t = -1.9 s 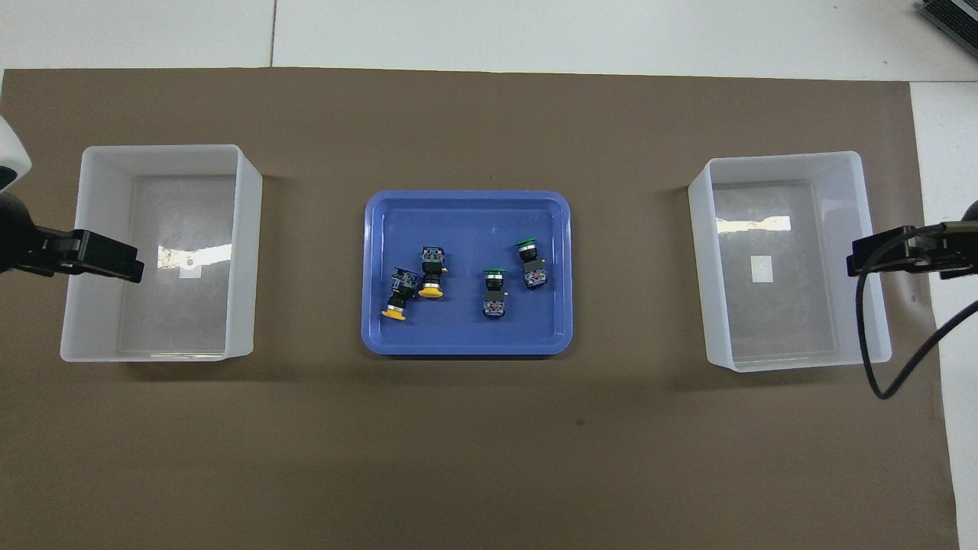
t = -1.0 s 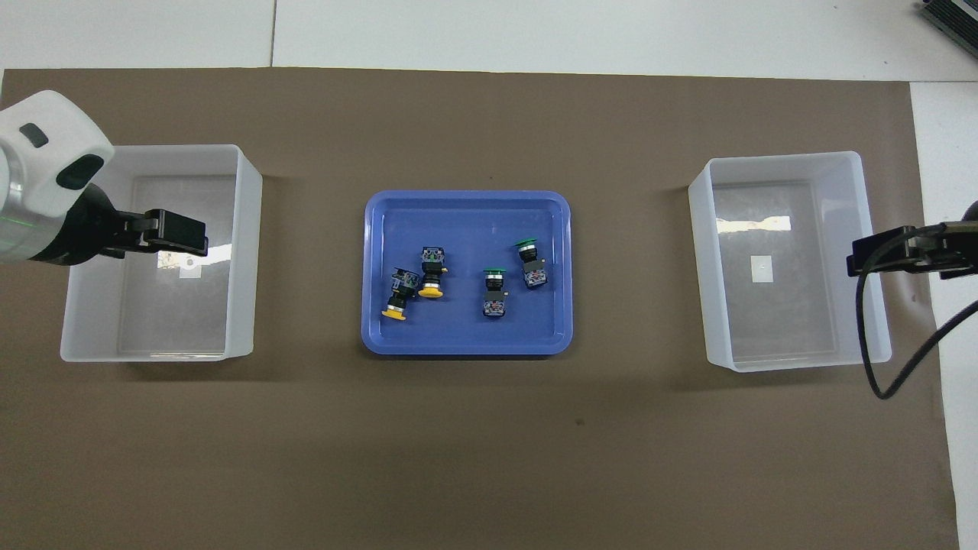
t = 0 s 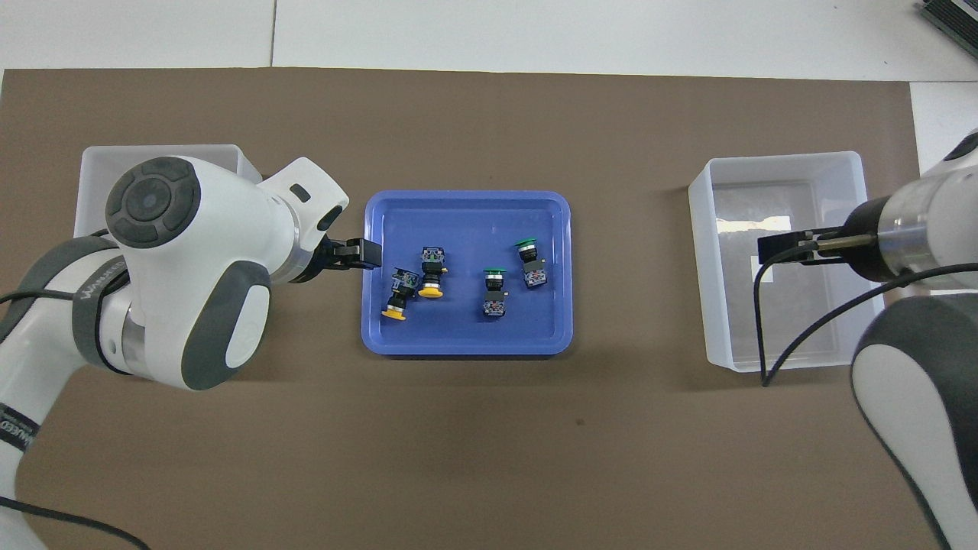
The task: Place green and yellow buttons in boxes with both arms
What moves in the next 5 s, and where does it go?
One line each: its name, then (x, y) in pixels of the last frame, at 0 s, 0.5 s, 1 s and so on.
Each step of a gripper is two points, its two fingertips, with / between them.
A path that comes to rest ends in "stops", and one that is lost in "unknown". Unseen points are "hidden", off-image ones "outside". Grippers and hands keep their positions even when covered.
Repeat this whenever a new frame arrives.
yellow push button: (400, 295) (400, 295) (400, 295) (400, 295) hidden (411, 293) (404, 277) (311, 243) (217, 227) (190, 231) (211, 234)
green push button: (532, 263) (532, 263) (532, 263) (532, 263) (532, 263) (532, 263) (532, 263) (527, 262) (560, 240) (654, 221) (759, 235)
robot's left gripper: (367, 259)/(306, 262) (396, 291)/(338, 290) (412, 301)/(356, 298) (421, 299)/(374, 295) (429, 297)/(387, 293) (420, 297)/(401, 295) (416, 285)/(398, 283) (339, 247)/(318, 246) (204, 230)/(183, 227) (198, 239)/(178, 237) (223, 240)/(204, 238)
robot's right gripper: (839, 247)/(762, 252) (735, 236)/(666, 244) (624, 218)/(565, 230) (568, 234)/(515, 250) (543, 257)/(500, 272) (548, 252)/(505, 266) (548, 259)/(510, 270) (545, 261)/(516, 270) (558, 241)/(536, 247) (669, 222)/(643, 223) (780, 239)/(755, 238)

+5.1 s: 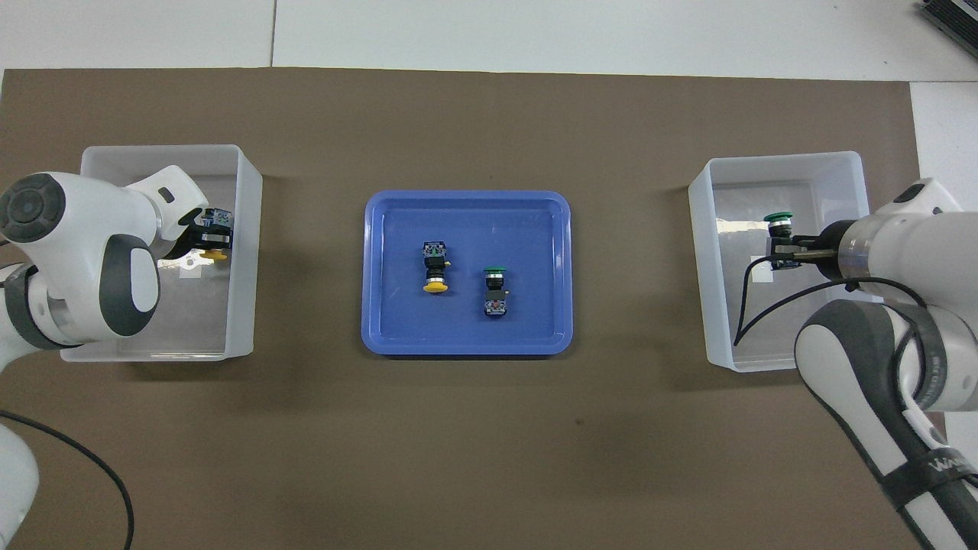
yellow push button: (436, 267) (436, 267) (436, 267) (436, 267) (436, 267) (436, 267) (436, 267) (435, 265) (405, 246) (280, 200) (179, 188)
green push button: (781, 240) (813, 263) (798, 266) (795, 263) (795, 263) hidden hidden (795, 263) stops
robot's left gripper: (225, 240)/(207, 238) (229, 237)/(198, 235) (220, 214)/(167, 209) (293, 200)/(239, 201) (403, 226)/(355, 234) (449, 260)/(406, 268) (455, 271)/(415, 277) (445, 273)/(427, 276) (429, 252)/(411, 256) (302, 196)/(281, 201) (169, 198)/(148, 200)
robot's right gripper: (798, 246)/(773, 246) (827, 267)/(804, 268) (812, 267)/(789, 267) (839, 247)/(795, 245) (841, 219)/(778, 214) (727, 225)/(664, 217) (659, 229)/(598, 221) (599, 242)/(541, 234) (561, 270)/(504, 264) (537, 287)/(483, 286) (520, 305)/(477, 310)

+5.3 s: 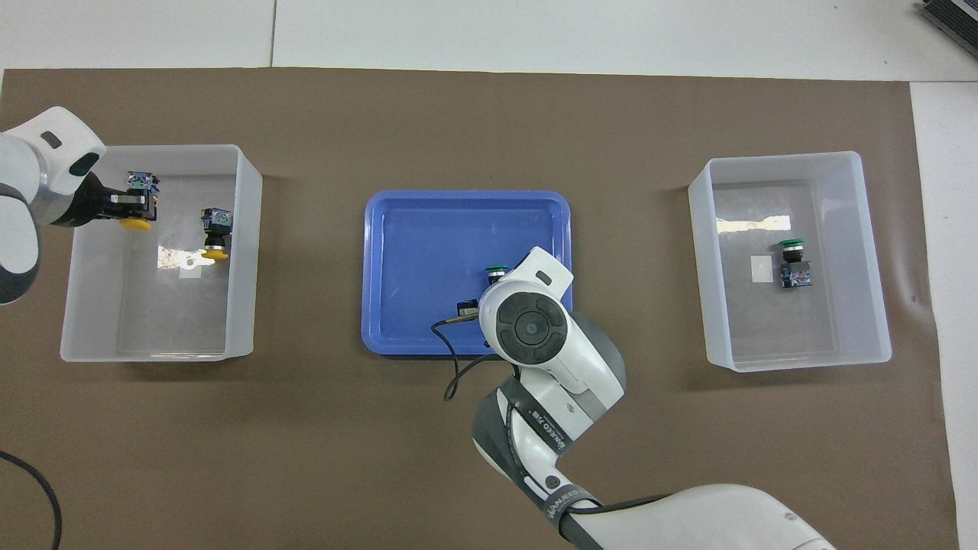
yellow push button: (139, 200) (146, 230) (151, 247) stops
green push button: (497, 290) (580, 263) (679, 250) (756, 258) (770, 260) (760, 254) (757, 260) (750, 266) stops
robot's left gripper: (148, 212)/(127, 212) (150, 245)/(130, 246) (159, 243)/(122, 245) (121, 212)/(78, 213) (134, 218)/(84, 215) (98, 253)/(40, 250) (125, 286)/(51, 282) (85, 260)/outside (46, 261)/outside (42, 253)/outside (45, 234)/outside
robot's right gripper: (512, 299)/(489, 302) (577, 268)/(552, 266) (704, 263)/(677, 261) (783, 277)/(756, 278) (787, 271)/(762, 274) (774, 264)/(751, 268) (774, 270)/(751, 274) (790, 268)/(752, 273) (832, 258)/(771, 258) (886, 248)/(815, 243) (939, 244)/(859, 236)

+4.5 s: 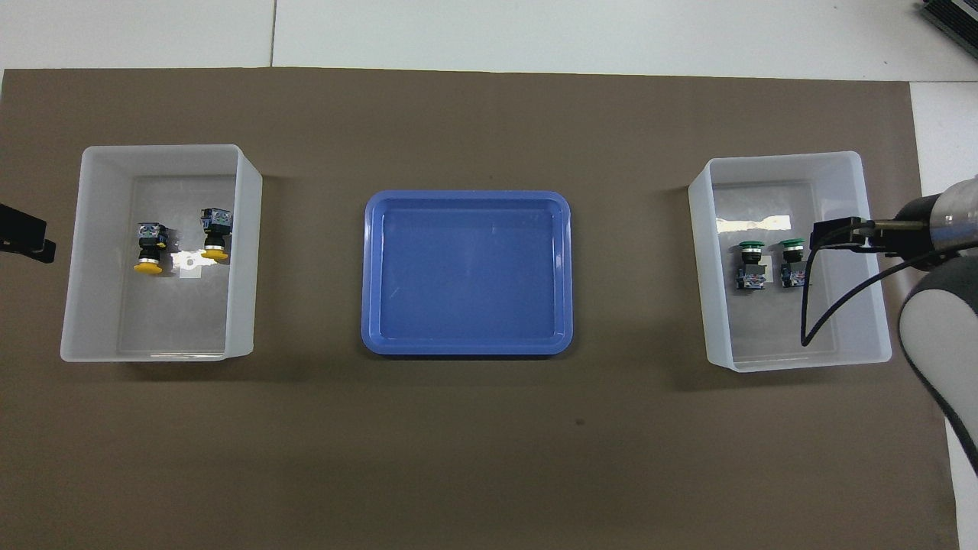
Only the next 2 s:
robot's left gripper: (42, 251)/outside (46, 234)/outside (101, 231)/(20, 228) (116, 236)/(36, 232) (116, 242)/(35, 237)
robot's right gripper: (888, 247)/(817, 240) (944, 245)/(863, 236) (940, 250)/(859, 242) (916, 264)/(836, 259) (926, 258)/(842, 254)

